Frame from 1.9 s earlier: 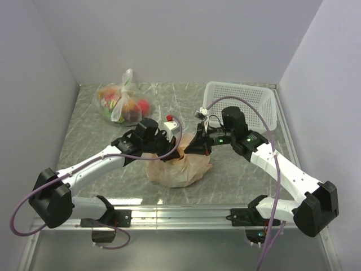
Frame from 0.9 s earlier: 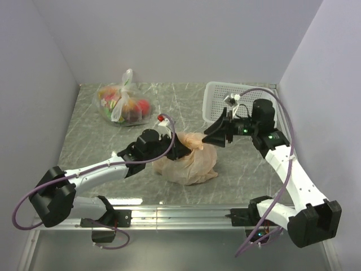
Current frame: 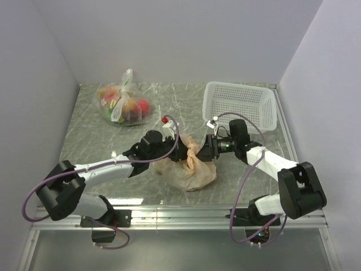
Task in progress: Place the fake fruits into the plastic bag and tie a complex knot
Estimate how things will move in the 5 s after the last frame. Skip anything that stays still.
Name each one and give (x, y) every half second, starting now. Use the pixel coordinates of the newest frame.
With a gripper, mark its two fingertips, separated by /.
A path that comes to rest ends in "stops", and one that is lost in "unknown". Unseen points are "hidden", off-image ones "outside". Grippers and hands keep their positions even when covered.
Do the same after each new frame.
orange plastic bag with fruit: (186, 164) (180, 172) (180, 176) stops
robot's left gripper: (195, 154)/(195, 154) (192, 158)/(192, 158) (189, 168)/(189, 168) (189, 168)/(189, 168) (190, 167)/(190, 167) (192, 164)/(192, 164) (195, 165)/(195, 165) stops
robot's right gripper: (192, 160)/(195, 159) (181, 154)/(181, 156) (193, 162)/(196, 157) (196, 153)/(197, 152) (192, 160)/(192, 160) (187, 167)/(189, 163) (181, 164)/(183, 162) (192, 159)/(196, 154) (193, 164)/(193, 164) (190, 167)/(190, 166) (201, 157)/(202, 155)

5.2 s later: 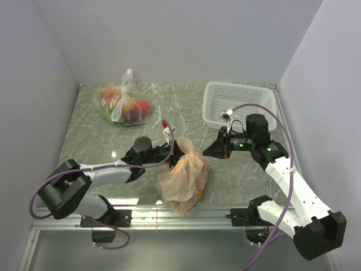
orange plastic bag with fruit: (183, 176) (183, 176) (183, 176) (183, 176) (186, 177) (188, 177) (188, 177) (188, 178) (189, 178) stops
robot's left gripper: (197, 163)/(197, 163) (197, 165)/(197, 165) (199, 165)/(199, 165) (200, 166)/(200, 166) (202, 163)/(202, 163) (202, 164)/(202, 164) (203, 165)/(203, 165) (206, 164)/(206, 165) (209, 165)/(209, 165) (210, 168)/(210, 168) (210, 169)/(210, 171)
robot's right gripper: (202, 153)/(203, 153) (191, 163)/(194, 159) (184, 160)/(187, 156) (183, 160)/(186, 156) (182, 156)/(185, 152) (201, 159)/(204, 153) (199, 161)/(201, 158) (189, 163)/(191, 161) (188, 161)/(189, 159) (197, 160)/(202, 155) (210, 164)/(212, 161)

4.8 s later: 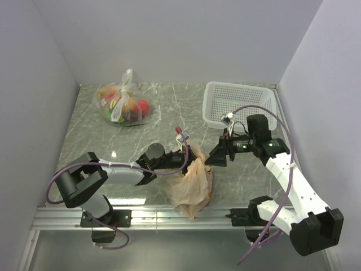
robot's right gripper: (205, 162)/(209, 154) (210, 167)/(211, 164) (209, 167)/(210, 164) (208, 164)/(210, 160) (209, 165)/(209, 162) (211, 170)/(211, 166) (204, 168)/(204, 164) (204, 165)/(204, 165) (204, 166)/(204, 165) (208, 170)/(209, 167) (209, 169)/(209, 167)

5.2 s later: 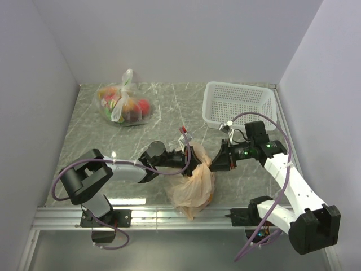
orange plastic bag with fruit: (191, 180) (191, 180) (191, 179) (191, 178) (191, 177) (190, 177) (191, 174) (191, 170) (182, 177) stops
robot's left gripper: (211, 173)/(211, 173) (210, 174)/(210, 175) (184, 159)/(185, 167) (185, 166)/(186, 181) (190, 162)/(191, 175) (183, 164)/(183, 164) (168, 162)/(168, 162) (157, 157)/(157, 157) (144, 162)/(144, 162) (152, 151)/(157, 172) (154, 151)/(156, 170)
robot's right gripper: (208, 169)/(208, 168) (209, 170)/(209, 170) (207, 165)/(207, 165) (200, 162)/(200, 162) (199, 159)/(199, 159) (203, 163)/(203, 163) (214, 162)/(214, 162) (221, 151)/(221, 151) (232, 156)/(232, 156) (216, 171)/(218, 154) (203, 175)/(206, 158)

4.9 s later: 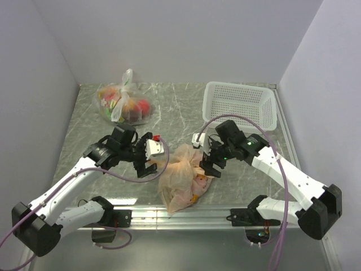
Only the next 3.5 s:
orange plastic bag with fruit: (184, 177) (184, 177) (184, 163) (179, 158) (174, 155) (171, 139) (169, 135) (169, 135)
robot's left gripper: (154, 151)/(157, 171) (157, 163)/(157, 165) (152, 152)/(152, 152) (144, 154)/(144, 154) (137, 139)/(137, 139) (135, 127)/(135, 127) (128, 110)/(142, 119) (111, 119)/(128, 126)
robot's right gripper: (205, 174)/(208, 157) (205, 172)/(206, 170) (214, 153)/(214, 153) (217, 157)/(217, 157) (209, 148)/(209, 148) (195, 124)/(195, 124) (197, 123)/(207, 112) (223, 134)/(238, 129)

